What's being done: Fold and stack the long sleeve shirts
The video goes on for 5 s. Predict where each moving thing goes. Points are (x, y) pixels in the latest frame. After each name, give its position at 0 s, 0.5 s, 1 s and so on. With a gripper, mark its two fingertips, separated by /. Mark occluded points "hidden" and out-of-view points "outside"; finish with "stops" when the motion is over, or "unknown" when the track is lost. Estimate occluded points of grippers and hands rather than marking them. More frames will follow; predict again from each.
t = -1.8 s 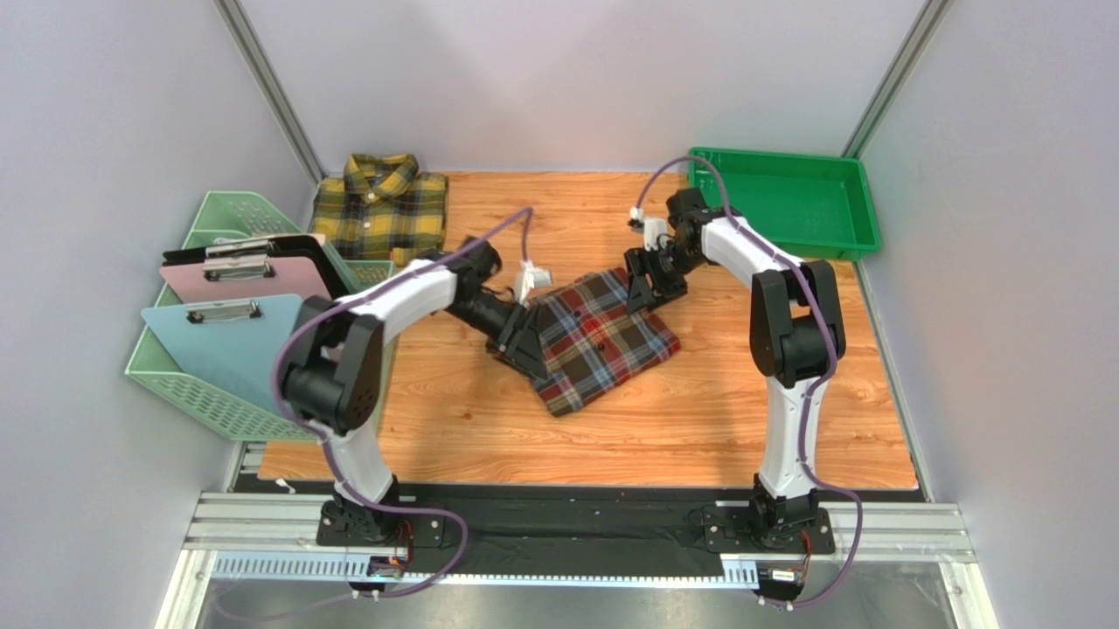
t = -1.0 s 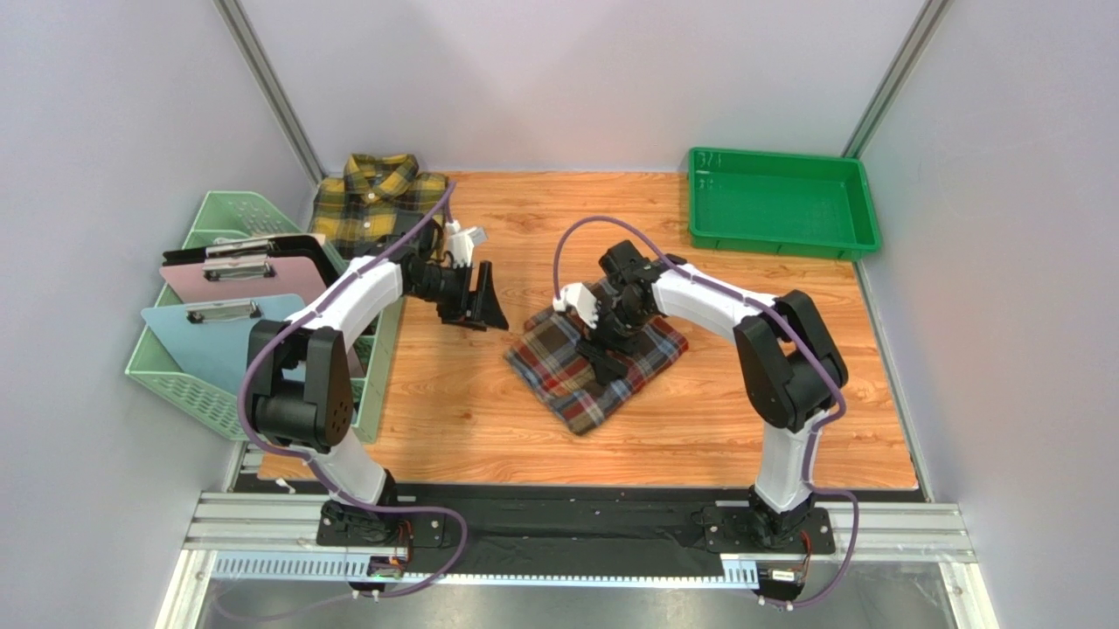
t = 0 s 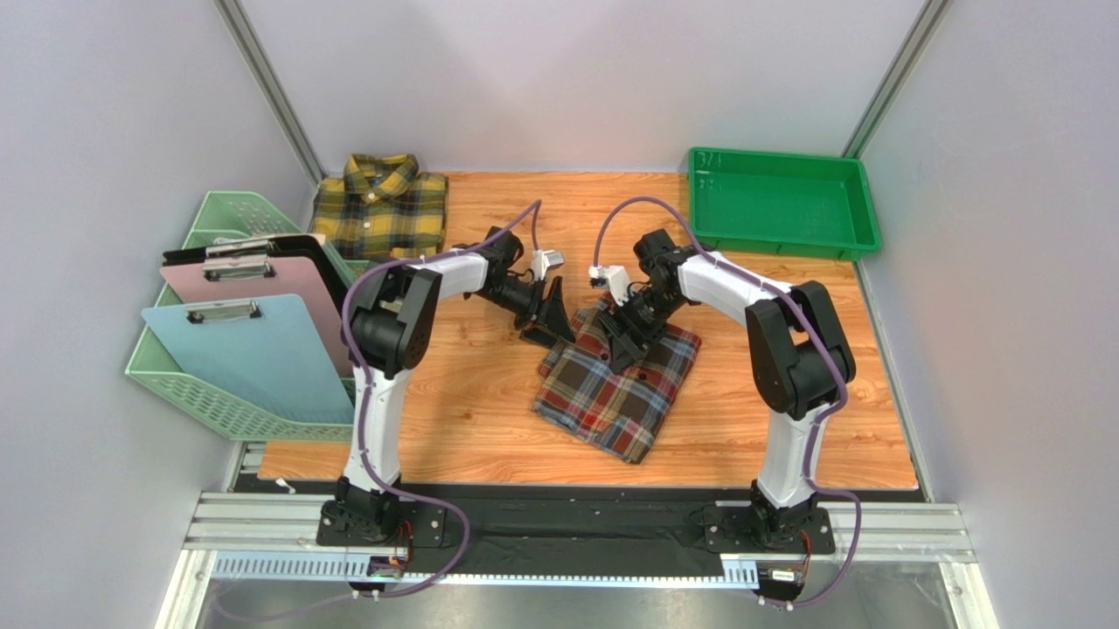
red plaid shirt: (619, 381) (619, 381) (588, 336) (492, 258) (556, 344) (560, 340) (580, 358) (593, 363) (590, 374) stops
robot's left gripper: (562, 349)/(575, 342) (579, 352)/(589, 348) (567, 298)/(567, 298) (532, 234)/(532, 234) (581, 354)/(588, 370) (546, 302)/(551, 310) (551, 390)/(551, 390) (581, 328)/(581, 328) (558, 352)/(558, 352) (557, 415)/(558, 416) (523, 341)/(530, 346)
robot's right gripper: (616, 372)/(633, 354) (614, 369)/(633, 354) (623, 357)/(645, 344) (662, 352)/(687, 349) (670, 367)/(693, 368) (666, 351)/(685, 361) (664, 356)/(681, 368) (659, 356)/(677, 364) (655, 395)/(659, 397) (638, 310)/(639, 310) (660, 312)/(671, 309)

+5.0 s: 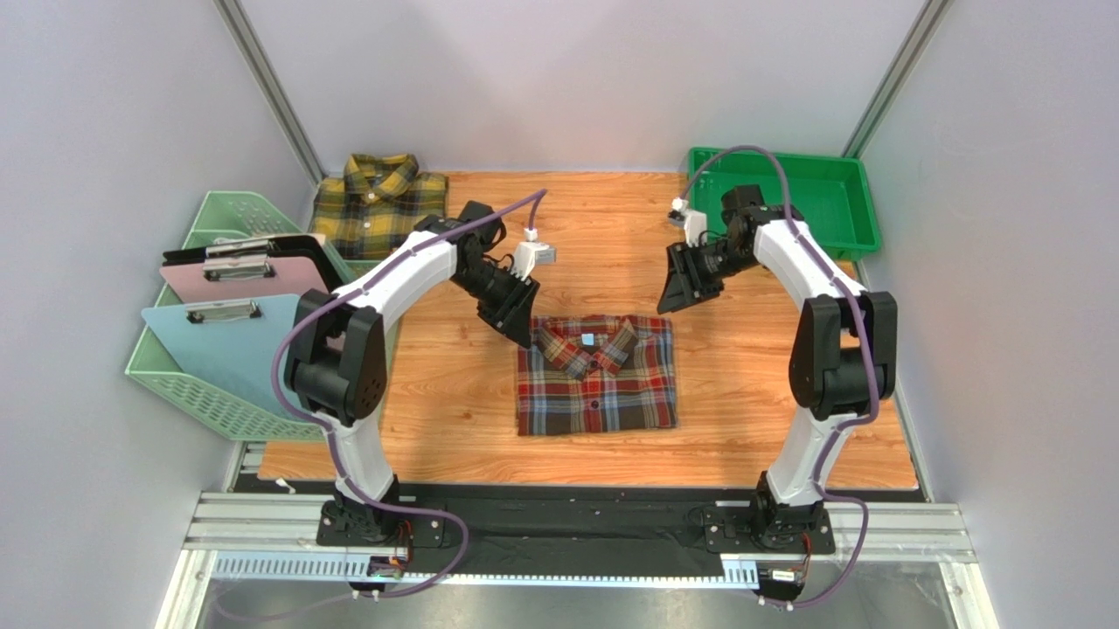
red plaid shirt: (596, 374) (596, 374) (596, 374) (596, 374) (600, 372) (598, 369) (598, 369) (600, 361) (612, 334) (621, 314) (621, 314)
robot's left gripper: (523, 341)/(530, 346) (516, 340)/(526, 345) (517, 345)/(527, 348) (529, 344)/(529, 344) (525, 338)/(525, 338) (507, 323)/(529, 329) (567, 324)/(584, 320) (543, 327)/(561, 322) (563, 385)/(580, 377) (525, 287)/(552, 300) (482, 285)/(516, 286)
robot's right gripper: (660, 312)/(671, 309) (654, 340)/(669, 337) (654, 344)/(659, 343) (664, 344)/(664, 344) (671, 346)/(671, 346) (661, 323)/(688, 320) (608, 325)/(627, 336) (620, 310)/(636, 326) (621, 362)/(632, 383) (638, 316)/(654, 324) (565, 340)/(577, 330)

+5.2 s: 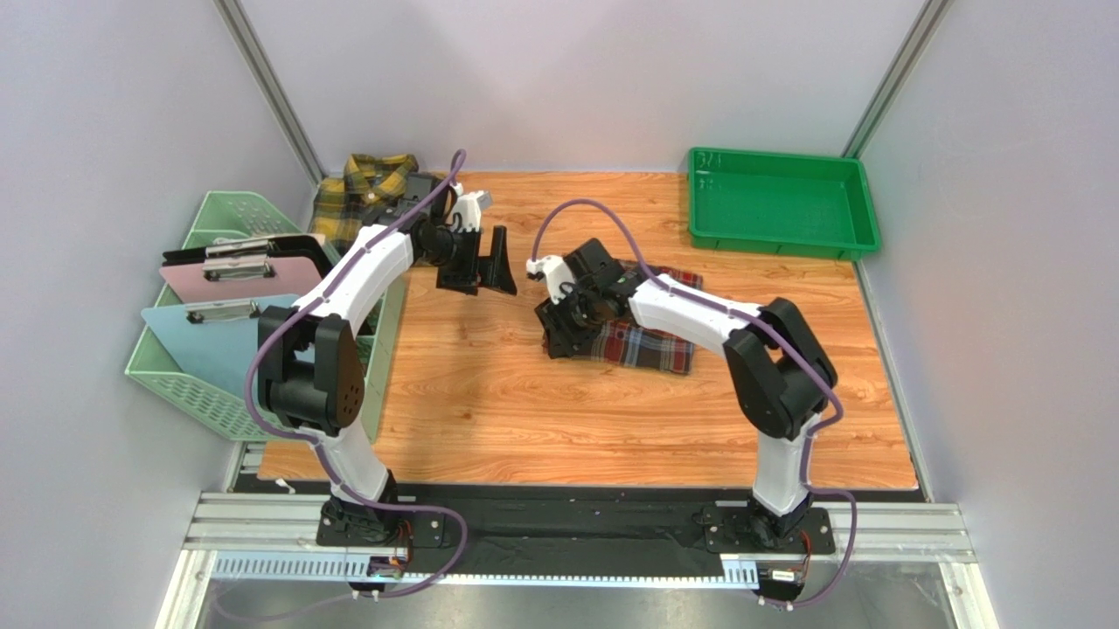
red plaid shirt: (621, 314) (621, 316) (620, 316) (617, 318) (605, 313) (529, 250) (467, 208) (445, 192) (437, 187) (432, 184) (421, 189)
robot's left gripper: (479, 292)/(514, 291) (474, 304)/(507, 296) (520, 321)/(546, 301) (555, 324)/(572, 304) (563, 292)/(563, 292) (500, 230)/(500, 230) (442, 184)/(442, 184) (421, 166)/(421, 166) (417, 155)/(417, 155) (409, 156)/(409, 156) (384, 152)/(384, 152)
robot's right gripper: (553, 354)/(565, 343) (554, 348)/(554, 348) (557, 331)/(557, 331) (552, 332)/(552, 332) (550, 333)/(555, 328) (600, 344)/(626, 325) (605, 347)/(635, 324) stops

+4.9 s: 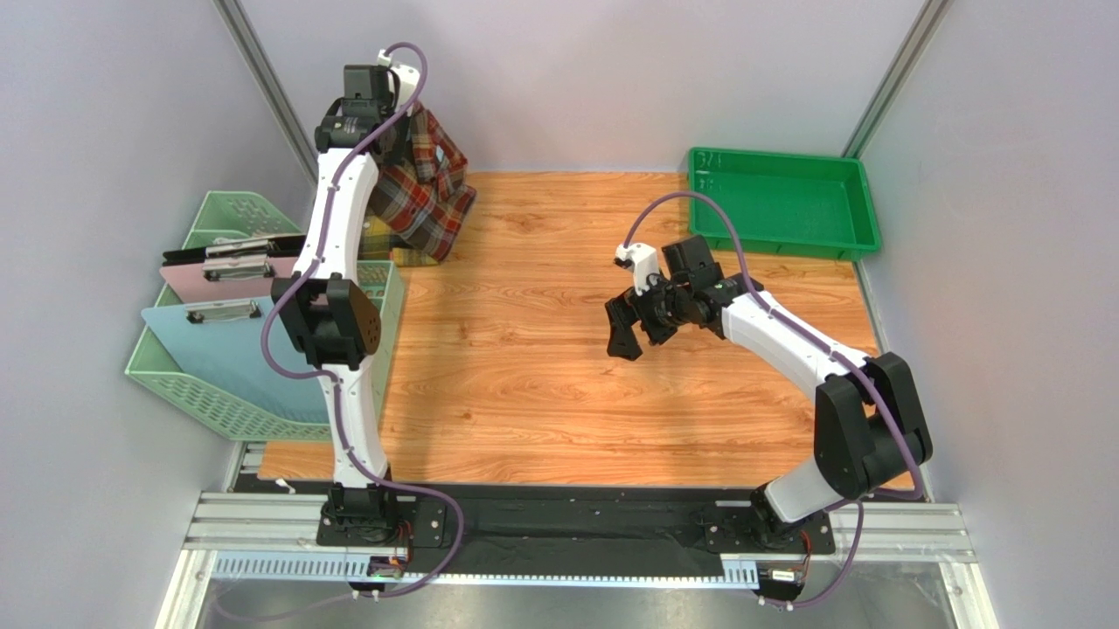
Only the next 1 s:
red plaid shirt: (421, 187) (413, 204) (407, 210)
robot's left gripper: (385, 152)/(385, 152) (347, 152)/(367, 157) (318, 134)/(364, 145)

